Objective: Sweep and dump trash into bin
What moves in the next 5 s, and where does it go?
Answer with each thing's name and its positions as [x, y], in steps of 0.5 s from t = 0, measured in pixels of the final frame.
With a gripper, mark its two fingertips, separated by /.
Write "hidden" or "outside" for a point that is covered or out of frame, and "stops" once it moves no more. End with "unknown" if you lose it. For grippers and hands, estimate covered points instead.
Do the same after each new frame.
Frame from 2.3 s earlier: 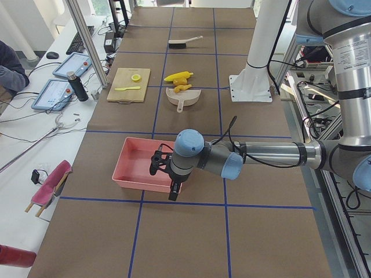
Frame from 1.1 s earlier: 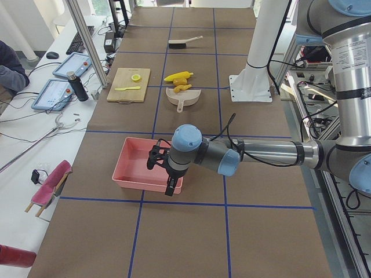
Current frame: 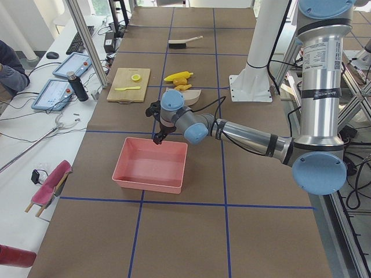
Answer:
hand brush with black bristles: [182, 43] [182, 43] [182, 43] [182, 43] [182, 43] [182, 43] [182, 43] [181, 41] [178, 38] [175, 34] [177, 45]
robot's left gripper: [159, 143]/[172, 132] [164, 123]/[179, 118] [164, 106]/[179, 105] [166, 101]/[181, 101] [169, 105]/[183, 104] [169, 108]/[184, 108] [170, 109]/[184, 109] [171, 109]/[184, 108] [170, 108]/[184, 107] [171, 107]/[184, 107] [171, 111]/[185, 110]
robot's right gripper: [187, 5]/outside [184, 10]/[184, 6] [187, 24]/[186, 19] [192, 36]/[191, 31] [194, 43]/[193, 37] [197, 45]/[196, 39] [198, 44]/[198, 41] [198, 43]/[197, 41] [195, 38]/[195, 37] [191, 37]/[191, 36] [191, 44]/[190, 42]

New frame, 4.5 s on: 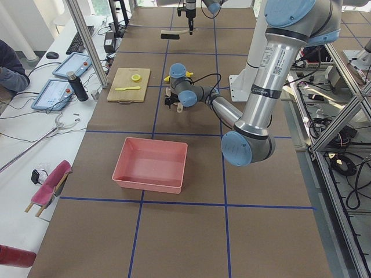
hand brush with black bristles: [175, 34] [177, 45] [180, 54] [182, 59] [184, 66] [186, 72] [187, 78] [188, 83] [189, 83] [189, 79] [184, 63]
yellow toy corn cob: [178, 76] [178, 76] [178, 76] [178, 76] [178, 76] [178, 77] [178, 83] [178, 89] [177, 91] stops
robot's left gripper: [171, 107]/[184, 107] [171, 111]/[185, 110] [174, 110]/[187, 110] [174, 110]/[187, 109] [174, 109]/[187, 108] [174, 109]/[187, 108] [175, 110]/[185, 109] [178, 110]/[182, 109] stops
robot's right gripper: [191, 38]/[191, 36] [191, 44]/[191, 42] [198, 53]/[197, 50] [199, 58]/[199, 56] [201, 65]/[201, 63] [202, 73]/[202, 71] [202, 78]/[201, 76] [203, 83]/[203, 81] [204, 85]/[203, 83] [205, 81]/[205, 79] [203, 64]/[202, 62]

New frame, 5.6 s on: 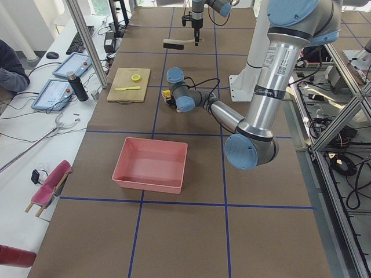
beige dustpan: [180, 98] [179, 98] [178, 97] [177, 97] [177, 97] [177, 97] [177, 97] [176, 97] [175, 95] [173, 92] [167, 102]
hand brush with black bristles: [179, 44] [181, 41] [183, 38] [189, 39] [191, 41] [194, 45] [196, 46] [198, 47] stops
yellow toy corn cob: [177, 93] [177, 92] [176, 92] [177, 92] [177, 92] [177, 92] [176, 92] [176, 92] [174, 89] [172, 84] [165, 93]
brown toy potato: [172, 96] [171, 95] [170, 95] [170, 95] [170, 95] [170, 95] [170, 95] [169, 95] [168, 92] [166, 88] [160, 98]
toy ginger root: hidden hidden hidden hidden hidden hidden hidden hidden hidden [180, 87] [176, 98]
robot's left gripper: [179, 107]/[179, 107] [178, 104]/[179, 104] [178, 105]/[179, 105] [177, 107]/[179, 107] [175, 108]/[181, 107] [173, 108]/[184, 107] [172, 110]/[183, 109] [175, 111]/[180, 110] [178, 108]/[178, 108] [176, 105]/[177, 105] [166, 107]/[166, 107]
robot's right gripper: [198, 47]/[198, 46] [199, 43]/[199, 41] [201, 41]/[202, 39] [205, 41]/[206, 40] [207, 43]/[207, 42] [210, 46]/[210, 44] [212, 47]/[212, 45] [212, 48]/[212, 44] [211, 47]/[211, 42] [202, 36]/[203, 32] [191, 24]/[192, 20]

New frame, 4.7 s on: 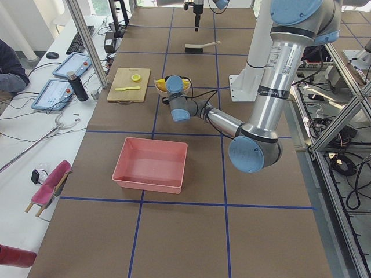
beige dustpan: [172, 90] [164, 107] [156, 124] [147, 140] [145, 159] [144, 177] [142, 176] [140, 175] [148, 151] [162, 112] [171, 98]
yellow toy corn cob: [171, 82] [162, 97] [153, 113] [143, 128] [143, 144] [142, 160] [145, 157] [148, 155] stops
brown toy potato: [165, 87] [157, 104] [149, 120] [141, 137] [141, 153] [141, 168] hidden hidden hidden [143, 175] [143, 175]
toy ginger root: [180, 87] [174, 103] [167, 119] [160, 135] [161, 152] [161, 168] hidden hidden hidden [168, 167] [168, 167]
robot's left gripper: [175, 103]/[175, 103] [162, 111]/[162, 111] [161, 130]/[161, 130] [169, 151]/[169, 151] [175, 173]/[175, 173] [169, 185]/[169, 185] [163, 187]/[164, 187] [163, 179]/[164, 179] [163, 145]/[164, 145] [168, 116]/[168, 116] [172, 106]/[172, 106]
robot's right gripper: [198, 33]/[199, 29] [189, 21]/[189, 15] [187, 14]/[187, 9] [184, 12]/[183, 6] [182, 8]/[182, 3] [181, 6]/[181, 1] [182, 4]/outside [183, 3]/outside stops

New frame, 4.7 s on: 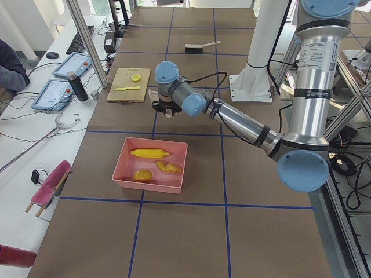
beige dustpan: [166, 100] [174, 97] [180, 94] stops
robot's left gripper: [170, 110]/[170, 110] [174, 106]/[175, 106] [180, 106]/[180, 106] [180, 105]/[180, 105] [180, 106]/[180, 106] [177, 106]/[181, 106] [168, 107]/[182, 107] [155, 137]/[171, 132] [154, 161]/[166, 147] [153, 172]/[163, 157] [156, 185]/[161, 167]

